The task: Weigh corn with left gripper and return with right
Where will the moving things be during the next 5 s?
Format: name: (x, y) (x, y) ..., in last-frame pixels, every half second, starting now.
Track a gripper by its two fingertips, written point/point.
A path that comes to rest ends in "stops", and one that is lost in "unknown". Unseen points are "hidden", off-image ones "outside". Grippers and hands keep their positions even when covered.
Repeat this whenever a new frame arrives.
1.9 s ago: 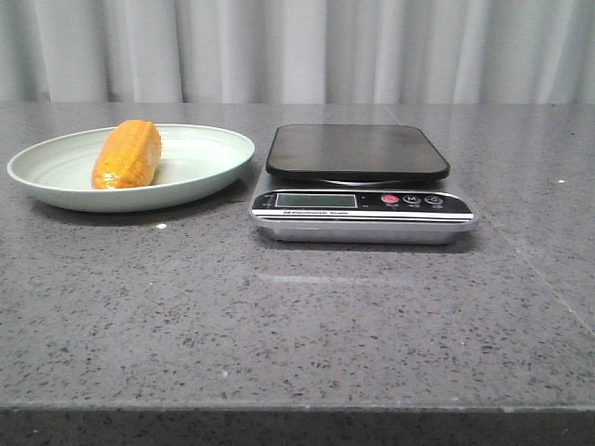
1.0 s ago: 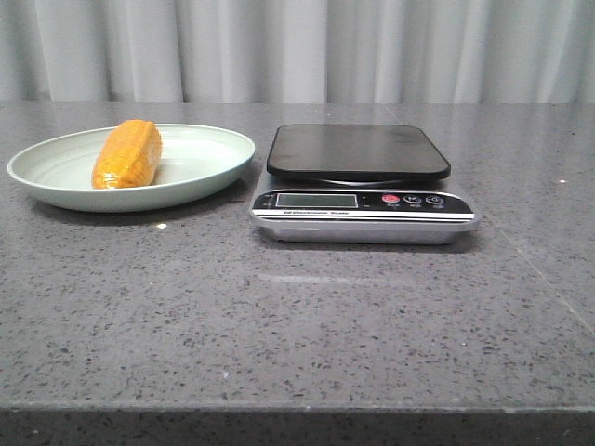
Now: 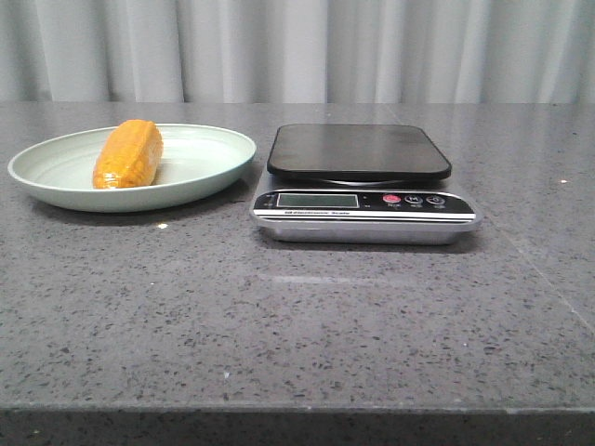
orange corn cob: (127, 156) (127, 156) (127, 156) (127, 157) (127, 158) (154, 131) (294, 91) (334, 115) (339, 121) stops
left gripper: outside outside outside outside outside (117, 151)/(185, 149) (262, 111)/(329, 106) (298, 138)/(370, 136) (274, 60)/(356, 60) outside outside

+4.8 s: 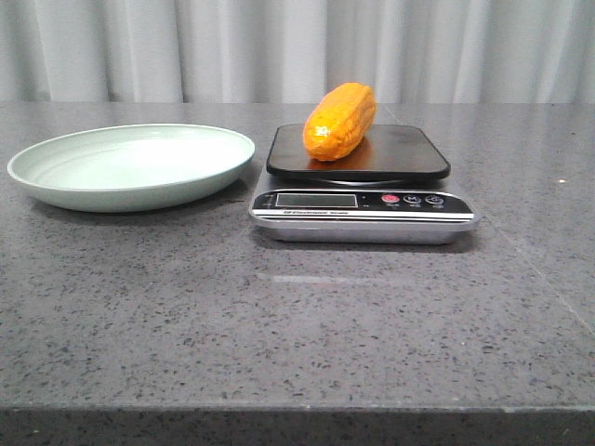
orange corn cob: (339, 121) (339, 121) (339, 121) (339, 121) (339, 121) (339, 121) (339, 121) (339, 120) (339, 116) (259, 64) (203, 79)
right gripper: outside outside outside outside outside outside outside (308, 31)/(403, 44) (302, 115)/(379, 118) (217, 95)/(291, 99) (173, 59)/(257, 64)

